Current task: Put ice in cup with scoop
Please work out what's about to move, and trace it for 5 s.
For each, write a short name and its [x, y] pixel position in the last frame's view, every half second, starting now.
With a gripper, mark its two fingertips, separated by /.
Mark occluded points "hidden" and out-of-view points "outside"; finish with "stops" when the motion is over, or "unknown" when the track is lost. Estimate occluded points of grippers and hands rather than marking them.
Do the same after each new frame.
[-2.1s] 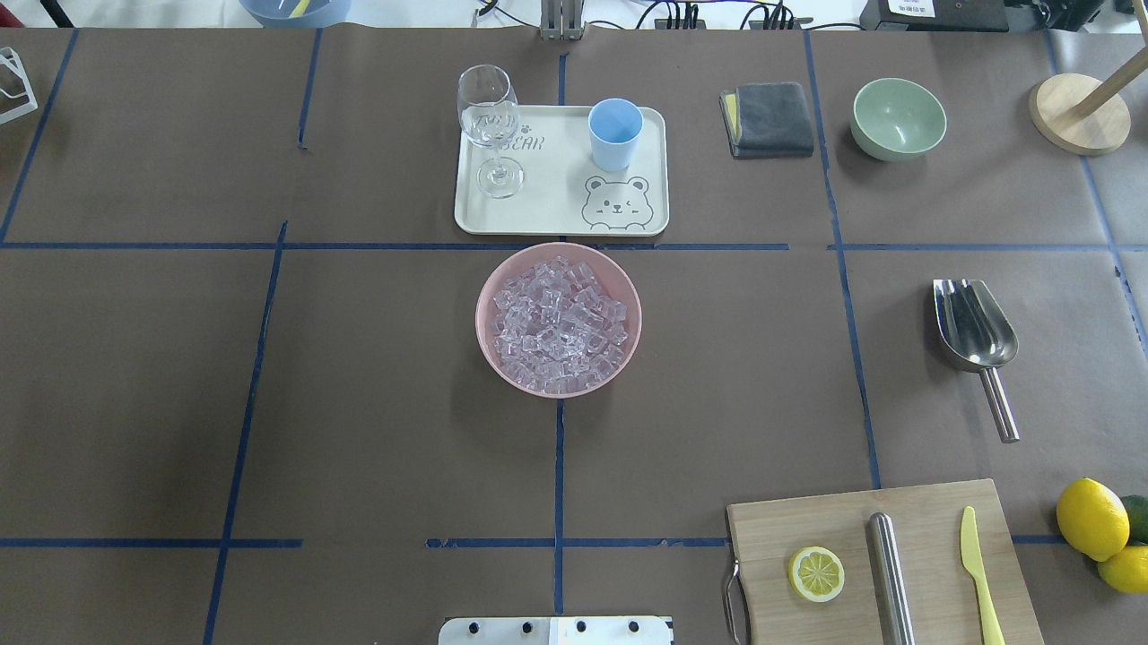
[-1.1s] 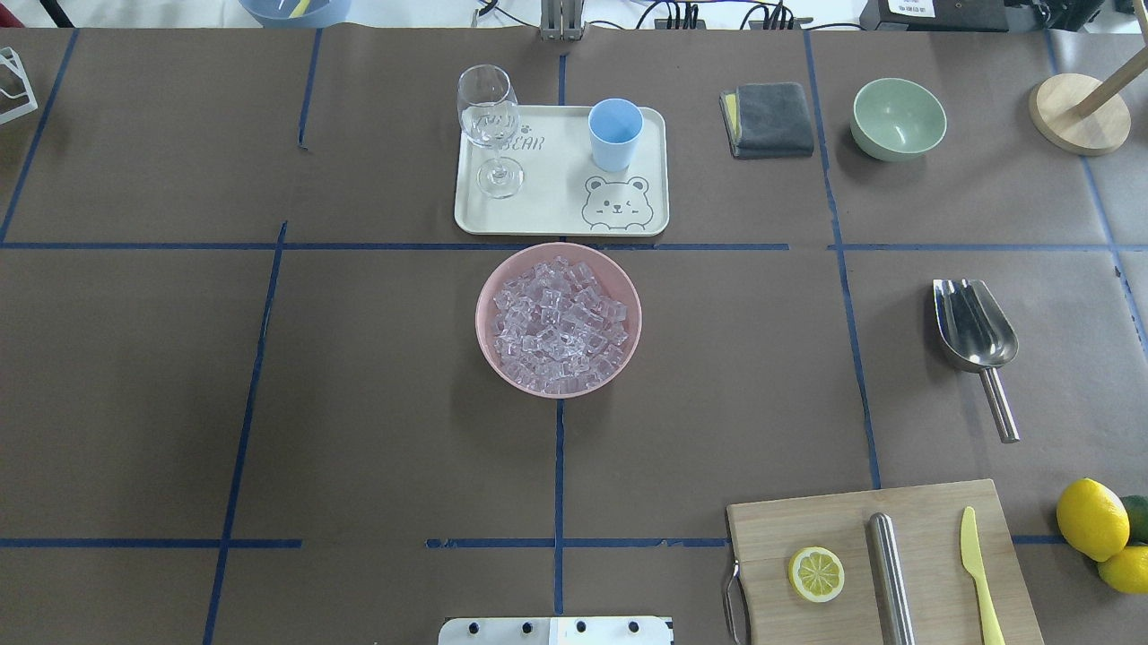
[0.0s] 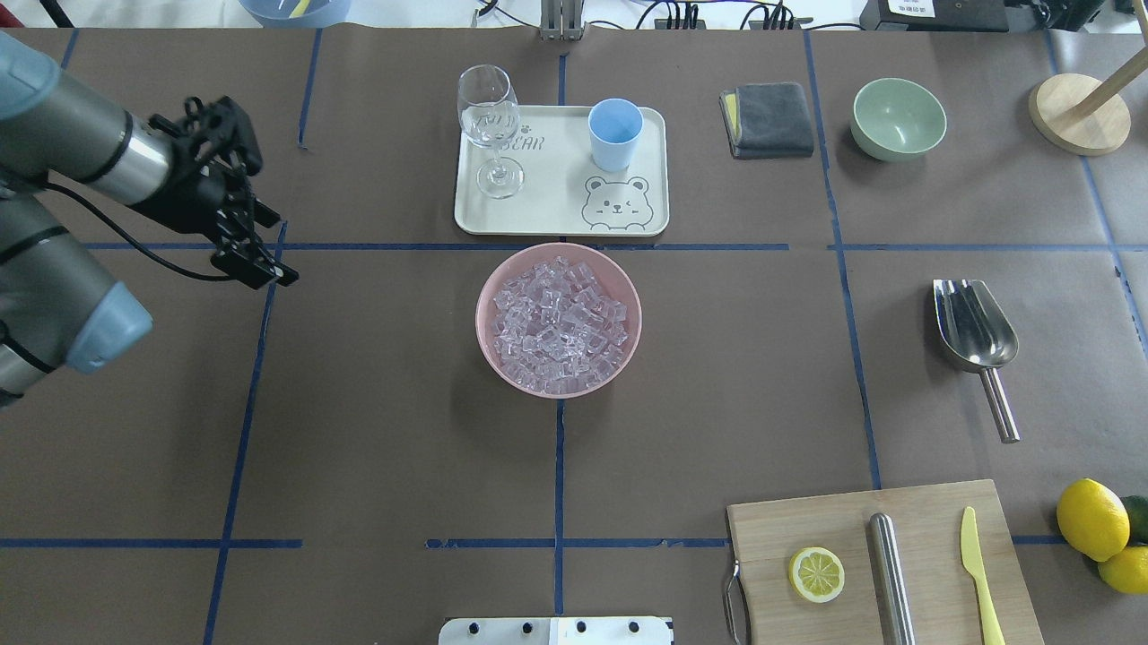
metal ice scoop: [978, 340] [978, 340] [978, 340] [978, 340] [978, 340] [978, 340] [977, 339] [976, 304] [993, 205] [1004, 131] [996, 107]
robot's left gripper: [265, 225]/[281, 277] [365, 269]/[370, 326] [379, 267]/[382, 326] [383, 265]/[384, 326] [384, 268]/[384, 328] [382, 270]/[383, 330] [382, 270]/[383, 330] [382, 263]/[385, 324] stops
robot's right gripper: outside [1103, 278]/outside [1044, 358]/[1115, 360] [986, 391]/[1055, 393] [958, 399]/[1025, 400] [956, 404]/[1009, 405] [973, 408]/[989, 408] [968, 384]/[983, 384] [976, 281]/[992, 281] [991, 184]/[1007, 184] [1009, 208]/[1024, 200]

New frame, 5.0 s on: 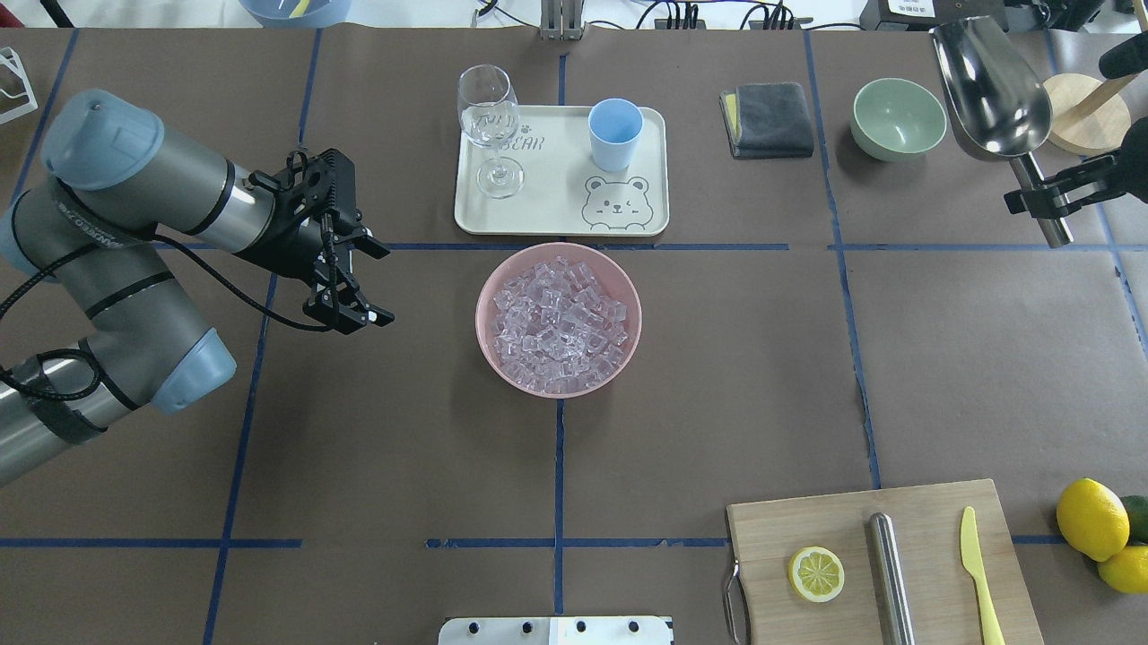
metal ice scoop: [999, 106] [949, 133] [887, 165] [820, 224] [752, 248] [690, 266] [662, 271] [651, 275] [647, 295] [639, 313] [628, 324]
robot's left gripper: [383, 261]/[386, 321] [383, 262]/[385, 323] [383, 262]/[386, 323] [395, 280]/[397, 341] [422, 304]/[426, 366] [430, 314]/[432, 375] [438, 316]/[441, 376] stops
robot's right gripper: [1008, 207]/[1023, 199] [999, 209]/[1011, 196] [964, 206]/[969, 189] [916, 236]/[914, 218] [844, 253]/[842, 235] [777, 264]/[774, 246] [751, 255]/[748, 238] [726, 255]/[723, 239] [729, 262]/[725, 246] [719, 282]/[715, 266] [702, 299]/[698, 283]

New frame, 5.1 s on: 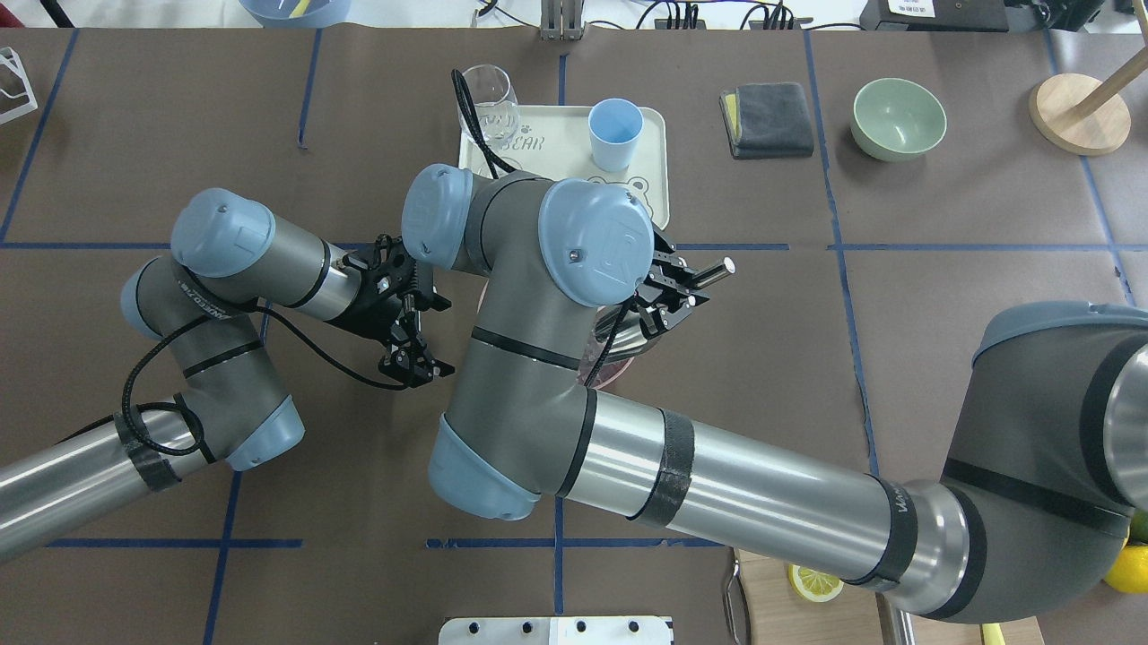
metal ice scoop: [626, 326] [619, 328] [613, 326] [614, 327] [618, 331] [626, 336] [630, 332] [634, 316] [645, 282] [661, 231] [678, 179]
pink bowl of ice cubes: [561, 319] [567, 317] [565, 315] [571, 312] [579, 314] [587, 315] [594, 311] [583, 308] [560, 312] stops
robot's left gripper: [443, 314]/[446, 374] [444, 314]/[447, 373] [446, 313]/[448, 372] [446, 313]/[448, 372] [446, 313]/[449, 372] [447, 312]/[449, 372] [447, 309]/[449, 369] [449, 306]/[451, 366] [443, 300]/[446, 360] [407, 275]/[412, 334] [354, 242]/[364, 300]
robot's right gripper: [701, 302]/[696, 286] [697, 306]/[693, 290] [688, 304]/[684, 289] [699, 310]/[695, 294] [697, 314]/[692, 299] [700, 318]/[696, 303] [702, 320]/[698, 305] [717, 307]/[713, 292] [718, 294]/[714, 279] [739, 255]/[737, 239] [756, 217]/[755, 201]

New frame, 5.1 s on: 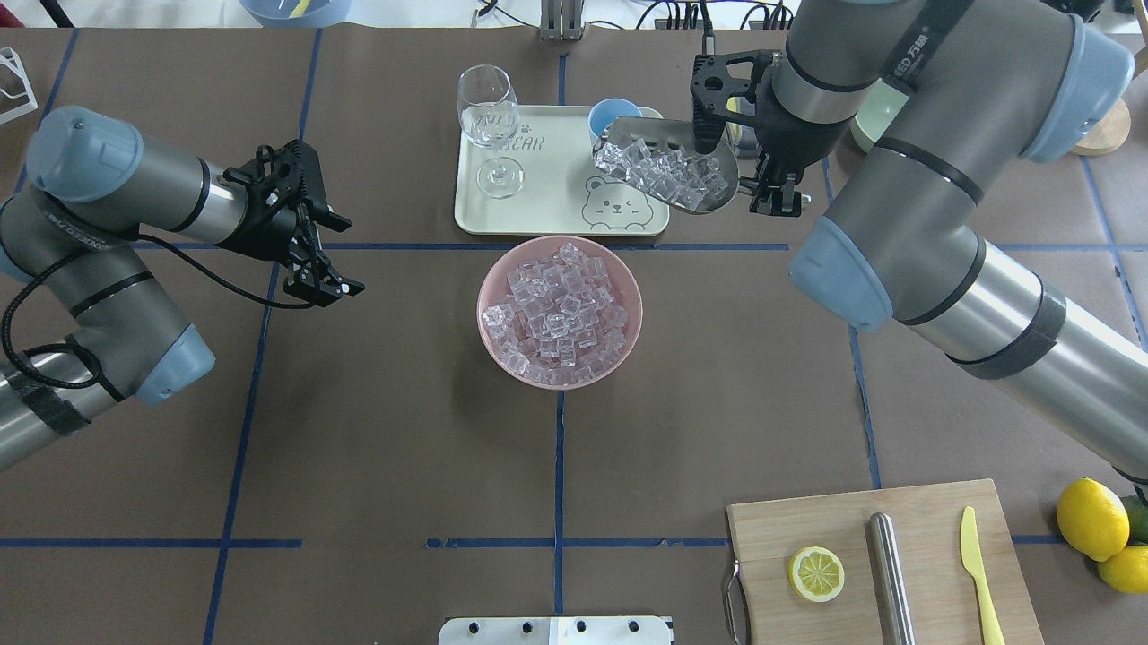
metal ice scoop: [682, 168] [688, 157] [704, 142] [710, 128] [701, 108] [693, 94] [690, 101] [691, 111] [697, 108] [707, 100] [710, 97]
robot's left gripper: [347, 236]/[358, 294] [311, 215]/[328, 270] [202, 154]/[233, 204] [35, 105]/[85, 149] outside/[14, 155] outside/[4, 160] stops
robot's right gripper: [755, 212]/[755, 197] [763, 205]/[763, 189] [774, 202]/[778, 188] [771, 193]/[778, 181] [766, 167]/[774, 155] [764, 136]/[772, 123] [772, 145]/[778, 131] [782, 153]/[787, 139] [796, 142]/[801, 127] [800, 124]/[804, 109] [804, 119]/[808, 104]

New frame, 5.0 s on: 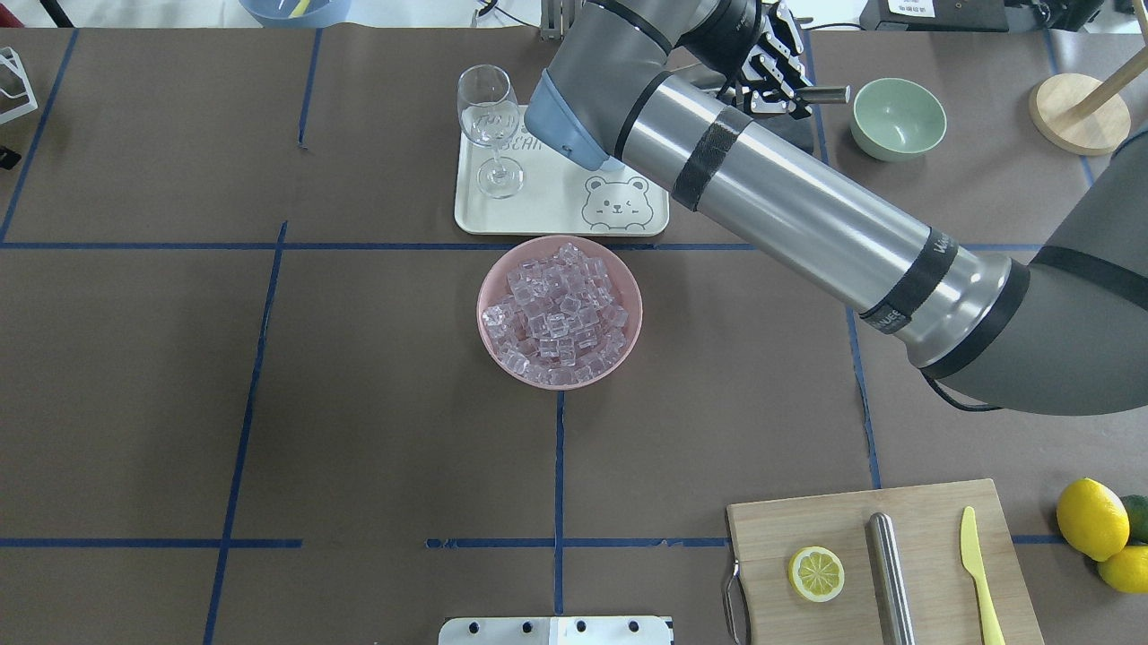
metal ice scoop: [710, 97] [714, 97] [719, 97] [732, 92] [826, 85] [912, 139] [961, 231] [972, 300] [957, 323] [948, 337] [951, 349]
robot's right gripper: [804, 119]/[808, 104] [809, 117]/[813, 102] [811, 118]/[815, 103] [815, 128]/[821, 113] [889, 129]/[899, 117] [977, 214]/[991, 206] [985, 324]/[1002, 319] [978, 389]/[995, 387] [954, 412]/[970, 411] [947, 425]/[963, 424] [939, 427]/[967, 426]

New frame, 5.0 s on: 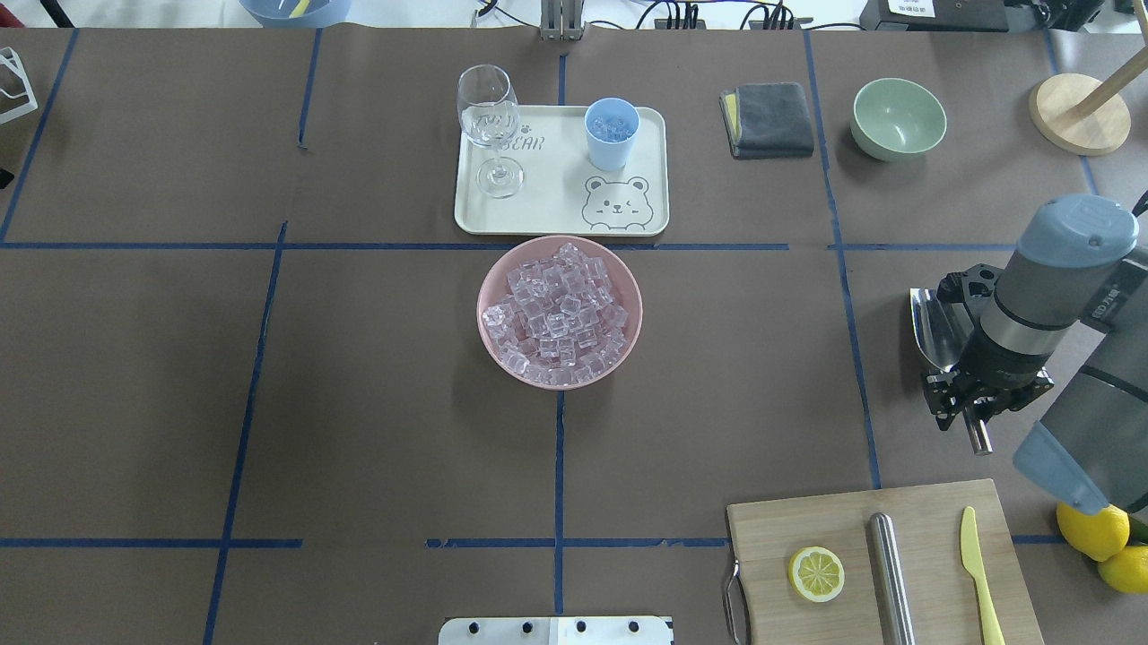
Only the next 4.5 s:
robot's left gripper: outside/[1, 186] outside/[1, 186] outside outside outside outside stops
robot's right gripper: [941, 428]/[966, 427] [922, 390]/[992, 388] [977, 285]/[1053, 286] [1136, 238]/outside outside outside outside stops

